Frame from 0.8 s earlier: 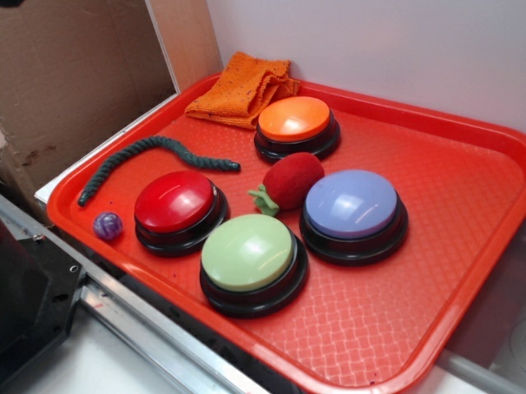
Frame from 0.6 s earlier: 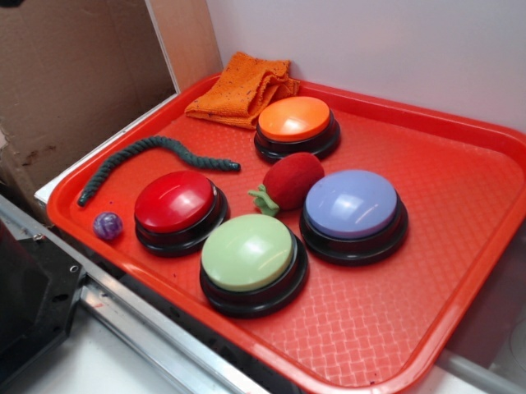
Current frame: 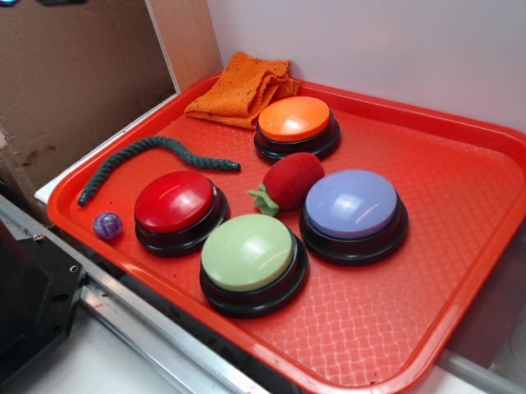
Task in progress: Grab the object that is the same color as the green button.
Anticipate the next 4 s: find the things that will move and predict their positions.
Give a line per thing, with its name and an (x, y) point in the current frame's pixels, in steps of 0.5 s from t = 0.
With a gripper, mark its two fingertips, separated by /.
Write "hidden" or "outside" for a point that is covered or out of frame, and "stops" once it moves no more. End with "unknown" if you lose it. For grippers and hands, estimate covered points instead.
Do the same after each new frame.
dark green rope: (153, 145) (153, 145) (153, 145) (153, 145) (153, 145) (151, 145) (149, 145) (163, 110) (188, 52)
robot's right gripper: (17, 1)/outside (97, 58)/(167, 37) (150, 111)/(210, 85) (169, 143)/(222, 120) (173, 165)/(222, 141) (183, 163)/(211, 147) (185, 160)/(201, 153) (176, 101)/(193, 98) (171, 27)/(188, 27)

